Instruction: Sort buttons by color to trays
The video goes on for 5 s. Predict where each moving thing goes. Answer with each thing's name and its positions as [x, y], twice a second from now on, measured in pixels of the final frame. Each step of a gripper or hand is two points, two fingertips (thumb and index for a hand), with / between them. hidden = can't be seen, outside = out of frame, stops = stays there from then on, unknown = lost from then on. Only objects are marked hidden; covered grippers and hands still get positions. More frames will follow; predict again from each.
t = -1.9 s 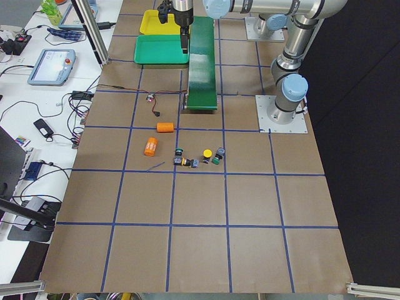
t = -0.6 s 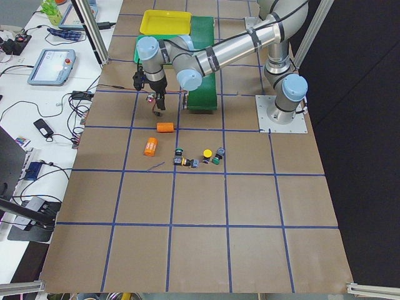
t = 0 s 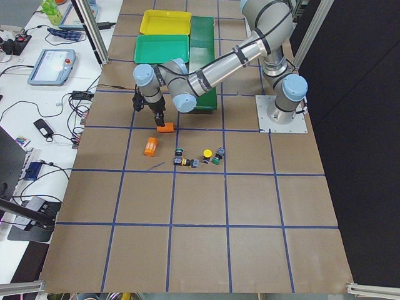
orange cylinder: [165, 127] [165, 127] [163, 126] [176, 113] [192, 98] [199, 90] [200, 89] [200, 88] [200, 84] [200, 80] [200, 78]
human hand: outside outside outside outside outside outside outside [24, 22]/[30, 18] [22, 24]/[28, 22] [20, 27]/[26, 26] [19, 27]/[26, 26]
robot's left gripper: [164, 127]/[165, 112] [166, 132]/[167, 118] [166, 132]/[167, 125] [173, 118]/[175, 110] [192, 100]/[197, 94] [199, 91]/[207, 88] [197, 91]/[207, 87] [193, 95]/[206, 88] [187, 124]/[197, 112] [196, 154]/[202, 138] [200, 160]/[203, 144]

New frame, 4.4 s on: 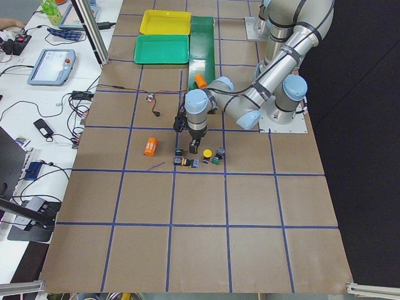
orange cylinder: [200, 81] [200, 79] [201, 77] [201, 75] [201, 73] [201, 71] [201, 68] hidden hidden hidden [201, 60]
yellow push button: [207, 156] [207, 156] [207, 156] [207, 155] [207, 154] [201, 129] [194, 100] [196, 92] [199, 87] [201, 82] [201, 80]
human hand: [20, 27]/[26, 26] [19, 27]/[26, 26] [18, 28]/[26, 26] [14, 27]/[21, 25] [5, 26]/[9, 25] outside outside outside outside outside outside
robot's left gripper: [195, 152]/[202, 136] [200, 160]/[203, 143] [203, 162]/[205, 146] [207, 162]/[208, 149] [208, 158]/[208, 152] [200, 142]/[201, 136] [192, 104]/[193, 99] [200, 84]/[199, 79] [202, 84]/[201, 80] [201, 85]/[199, 74] [197, 88]/[194, 75]

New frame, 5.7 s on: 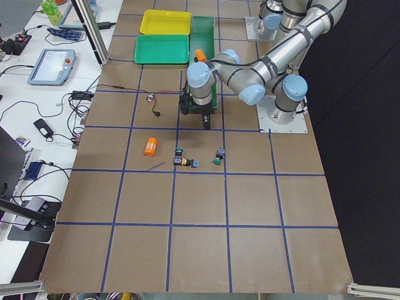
orange cylinder: [201, 56] [201, 54] [201, 53] [201, 51] [201, 49] [201, 47] [201, 45] [201, 44] hidden hidden hidden
yellow push button: hidden hidden hidden [201, 70] [201, 69] [201, 67] hidden hidden hidden [201, 59] hidden
green push button: [219, 156] [219, 156] [219, 156] [219, 156] [219, 156] [216, 150] [204, 128] [193, 106] [192, 92] [195, 84] [196, 84]
robot's left gripper: [209, 132]/[208, 116] [216, 152]/[220, 136] [216, 161]/[224, 146] [216, 163]/[224, 149] [216, 163]/[224, 149] [216, 161]/[222, 149] [207, 144]/[210, 132] [192, 116]/[193, 104] [192, 95]/[192, 84] [198, 89]/[198, 79] [196, 90]/[196, 78]
robot's right gripper: outside outside outside outside outside [214, 10]/[212, 2] [220, 10]/[212, 4] [220, 9]/[209, 5] [217, 16]/[205, 12] [216, 22]/[203, 19] [212, 24]/[199, 21]

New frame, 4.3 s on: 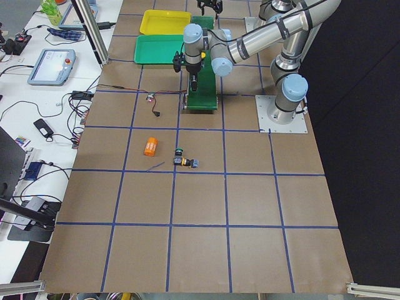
orange cylinder: hidden hidden hidden [201, 37] [201, 35] [201, 34] [201, 32] [201, 31] [201, 29] stops
yellow push button: [201, 59] hidden hidden hidden hidden [201, 51] [201, 48] [201, 47] [201, 46] hidden hidden
green push button: [194, 84] [196, 84] [197, 83] [198, 83] [198, 81] [198, 79] [198, 77] [198, 74] [198, 73] hidden hidden
yellow push button: [190, 163] [190, 163] [190, 163] [190, 163] [190, 163] [190, 163] [189, 164] [188, 146] [188, 127] [193, 112] [197, 96]
robot's left gripper: [196, 90]/[196, 79] [198, 90]/[197, 78] [191, 93]/[190, 80] [188, 121]/[189, 106] [191, 155]/[193, 139] [191, 169]/[193, 152] [191, 169]/[193, 159] [192, 160]/[193, 153] [191, 125]/[191, 118] [197, 99]/[196, 93] [201, 89]/[200, 84]

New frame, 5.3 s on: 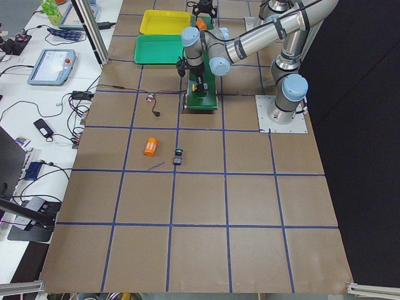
orange cylinder: [201, 25] [201, 24] [201, 22] [201, 21] [201, 19] [201, 18] [201, 16] [201, 14] [199, 13] [196, 12] [194, 11]
yellow push button: hidden hidden hidden [201, 35] [201, 33] [201, 32] [201, 30] [201, 28] [202, 26] [202, 25] [198, 23]
green push button: hidden hidden hidden [198, 61] [199, 59] [199, 56] [199, 54] [199, 53] [199, 51] stops
yellow push button: [200, 88] hidden hidden hidden [200, 77] [200, 76] [200, 74] [200, 72] [200, 70] stops
green push button: [178, 156] [178, 156] [178, 156] [178, 156] [178, 156] [178, 156] [178, 156] [178, 156] [178, 156] [178, 155] [180, 148]
robot's left gripper: [202, 90]/[201, 84] [198, 90]/[195, 78] [186, 107]/[186, 94] [184, 140]/[186, 125] [181, 159]/[186, 144] [179, 161]/[185, 145] [176, 162]/[182, 147] [174, 164]/[180, 149] [175, 164]/[181, 149] [176, 164]/[181, 150] [181, 150]/[185, 137]
robot's right gripper: [211, 24]/[198, 22] [211, 24]/[198, 22] [211, 24]/[198, 22] [211, 24]/[198, 22] [211, 24]/[198, 22] [211, 24]/[198, 22] [211, 24]/[198, 22] [211, 24]/[198, 22] [211, 24]/[199, 23] [207, 25]/[201, 24] [201, 20]/[195, 19]

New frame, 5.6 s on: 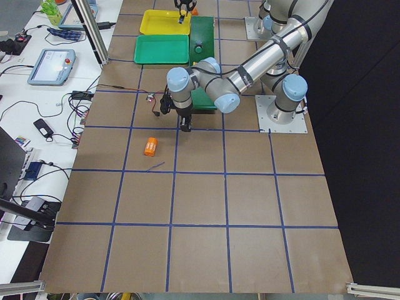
green push button: [198, 47] hidden hidden hidden [199, 42] [199, 39] [199, 37] [186, 34] [172, 32] [164, 36] [163, 46]
yellow push button: [200, 65] hidden hidden hidden [200, 59] [200, 56] [200, 54] [200, 52] [200, 50] stops
green push button: [186, 125] [195, 105] [203, 87] [203, 86] [202, 84] [202, 80] [202, 77] [202, 76] [202, 74] stops
robot's left gripper: [193, 112]/[194, 100] [204, 91]/[202, 81] [205, 89]/[203, 77] [189, 88]/[189, 75] [165, 112]/[166, 97] [150, 139]/[154, 123] [148, 148]/[152, 132] [148, 150]/[153, 133] [150, 152]/[154, 136] stops
robot's right gripper: [176, 16]/[171, 14] [180, 16]/[168, 13] [195, 16]/[181, 16] [203, 27]/[190, 26] [204, 31]/[191, 29] [205, 33]/[192, 32] [207, 37]/[194, 36] [200, 35]/[194, 34] [181, 30]/[175, 30] [167, 36]/[161, 36] [175, 34]/[162, 34]

